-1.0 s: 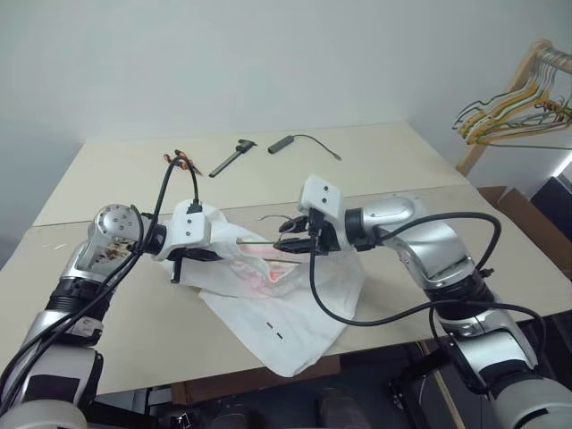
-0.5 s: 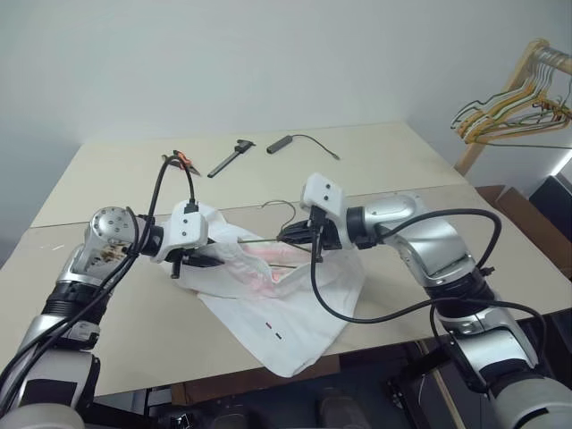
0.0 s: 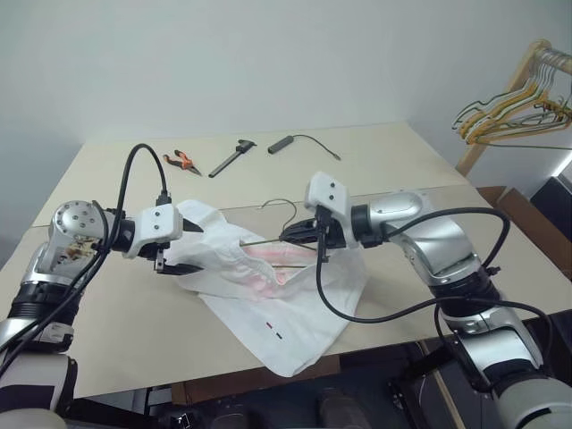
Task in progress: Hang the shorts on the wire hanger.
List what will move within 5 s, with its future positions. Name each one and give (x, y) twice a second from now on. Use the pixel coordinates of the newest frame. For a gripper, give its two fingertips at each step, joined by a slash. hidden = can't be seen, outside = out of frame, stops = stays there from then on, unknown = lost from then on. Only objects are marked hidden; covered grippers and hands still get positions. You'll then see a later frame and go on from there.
white shorts: (276, 288) (277, 287) (278, 287) (280, 287) (281, 285) (282, 283) (282, 280) (278, 282) (280, 278) stops
wire hanger: (282, 248) (286, 245) (290, 243) (303, 245) (301, 244) (296, 238) (295, 227) (293, 224) (292, 228) stops
left gripper: (205, 231)/(205, 268) (200, 244)/(202, 264) (196, 256)/(198, 260) (189, 245)/(192, 249) (191, 246)/(194, 250) (193, 241)/(198, 264) (216, 182)/(223, 226) (231, 209)/(240, 238) (233, 231)/(238, 236) (231, 237)/(237, 244) (231, 236)/(237, 242)
right gripper: (281, 234)/(279, 238) (286, 232)/(284, 236) (290, 231)/(289, 234) (305, 234)/(303, 238) (303, 233)/(300, 237) (296, 224)/(294, 228) (296, 211)/(294, 214) (294, 208)/(292, 212) (303, 197)/(298, 211) (322, 193)/(314, 217) (334, 227)/(329, 242)

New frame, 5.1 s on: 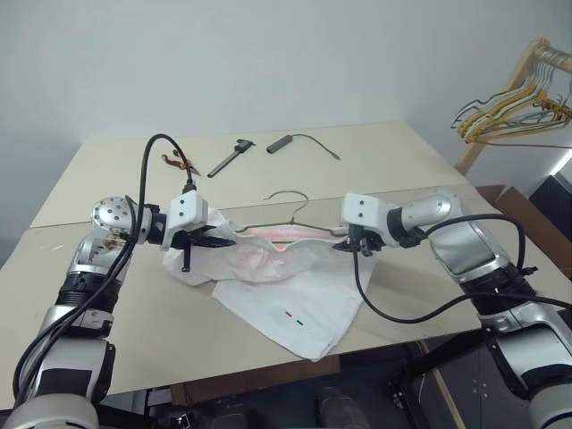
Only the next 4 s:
white shorts: (279, 277) (281, 276) (294, 290) (342, 264) (431, 221) (491, 213) (508, 231) (505, 239) (500, 246)
wire hanger: (291, 230) (293, 230) (332, 237) (411, 201) (505, 174) hidden hidden hidden hidden
left gripper: (231, 236)/(237, 242) (234, 245)/(240, 252) (224, 172)/(238, 212) (282, 122)/(312, 154) (324, 117)/(359, 148) (318, 114)/(352, 143) (315, 112)/(349, 141) (318, 112)/(354, 144) (322, 113)/(358, 148)
right gripper: (336, 234)/(332, 247) (335, 257)/(331, 263) (365, 280)/(360, 283) (412, 254)/(408, 259) (490, 211)/(486, 227) (535, 173)/(533, 208) outside outside outside

